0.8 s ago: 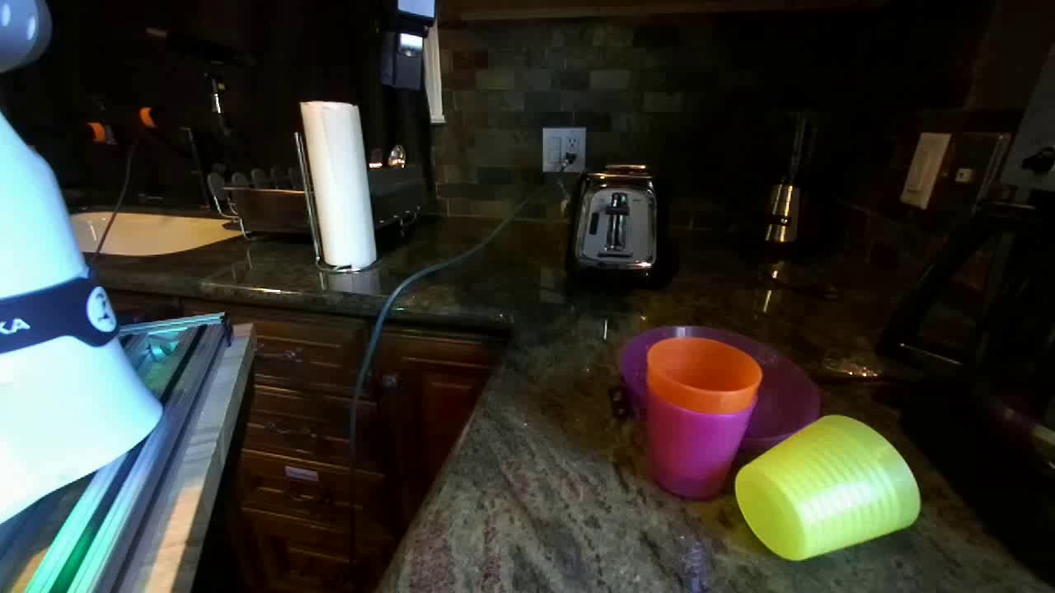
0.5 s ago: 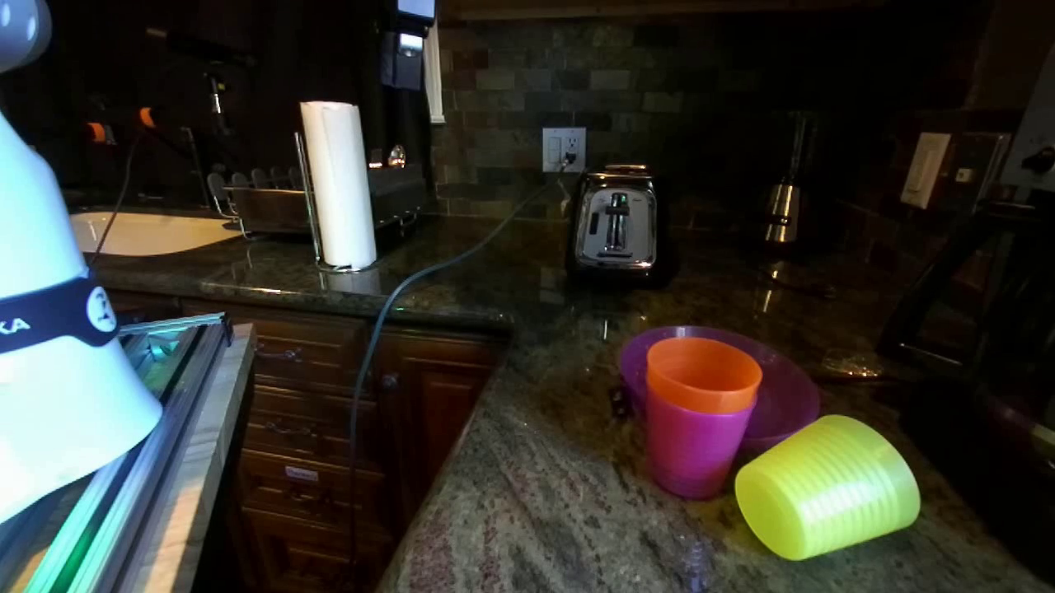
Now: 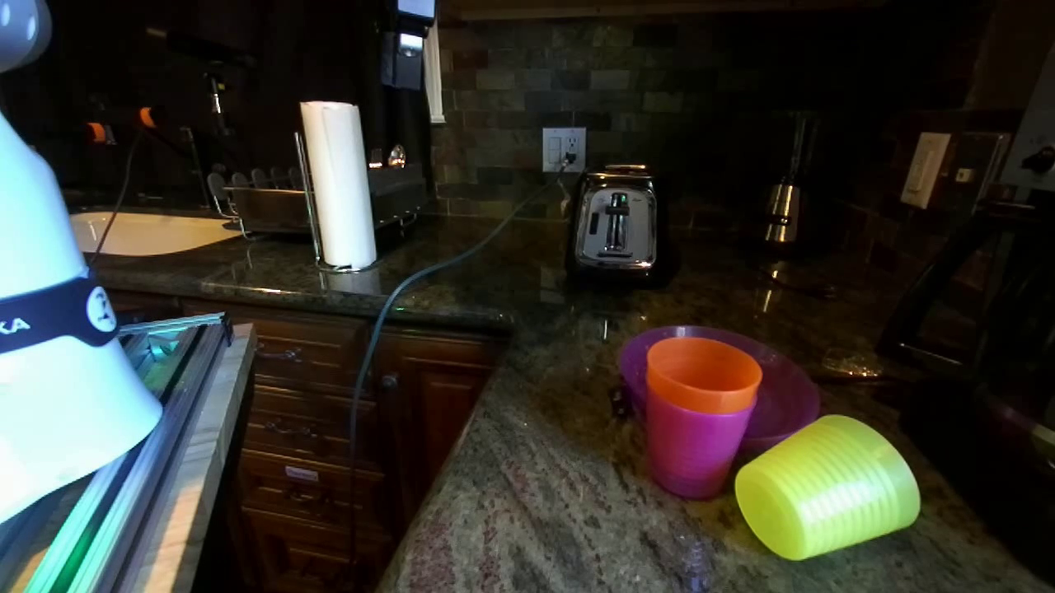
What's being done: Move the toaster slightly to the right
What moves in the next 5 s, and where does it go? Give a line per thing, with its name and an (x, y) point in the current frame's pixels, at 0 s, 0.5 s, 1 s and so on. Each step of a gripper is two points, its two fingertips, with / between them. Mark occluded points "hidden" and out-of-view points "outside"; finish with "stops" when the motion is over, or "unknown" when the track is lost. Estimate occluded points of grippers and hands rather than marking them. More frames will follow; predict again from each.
gripper: (410, 90)/(395, 87) (478, 123)/(459, 110) (511, 179)/(492, 155) (537, 193)/(521, 175) (555, 198)/(550, 193) (560, 211)/(560, 211) (559, 206)/(558, 206) (562, 213)/(562, 213) (567, 224)/(567, 224) (576, 228)/(576, 228) (590, 228)/(590, 228)

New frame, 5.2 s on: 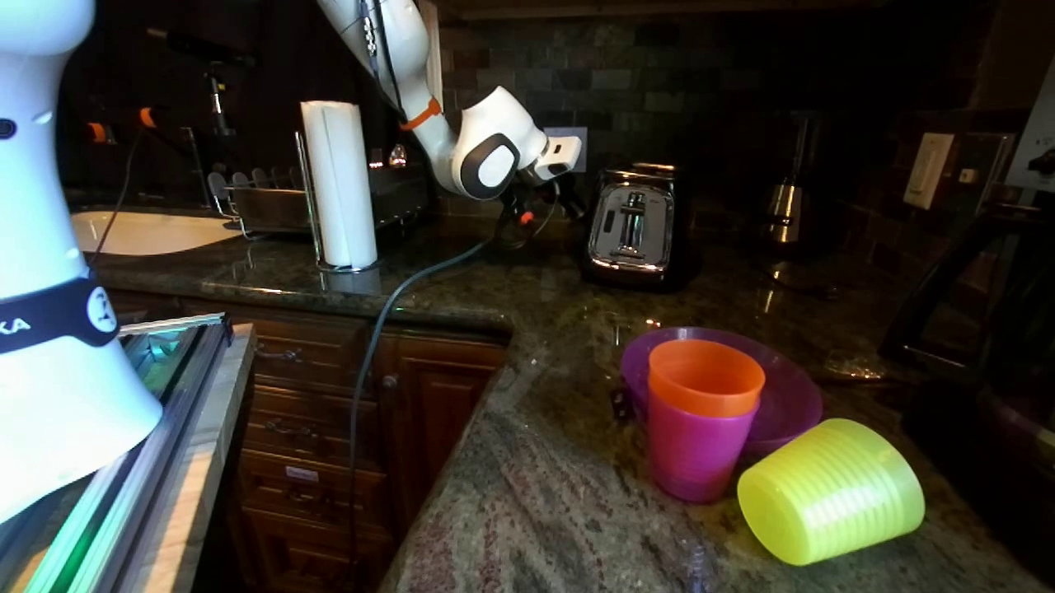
black and chrome toaster: (635, 226) (656, 227) (694, 230) (716, 235) (731, 241) (726, 247) stops
gripper: (595, 228)/(595, 228) (621, 225)/(621, 225) (663, 216)/(663, 216) (682, 221)/(682, 221) (702, 227)/(701, 227) (698, 245)/(698, 245) (705, 233)/(705, 233) (684, 176)/(684, 176) (625, 138)/(625, 138) (562, 161)/(562, 160) (556, 194)/(556, 194)

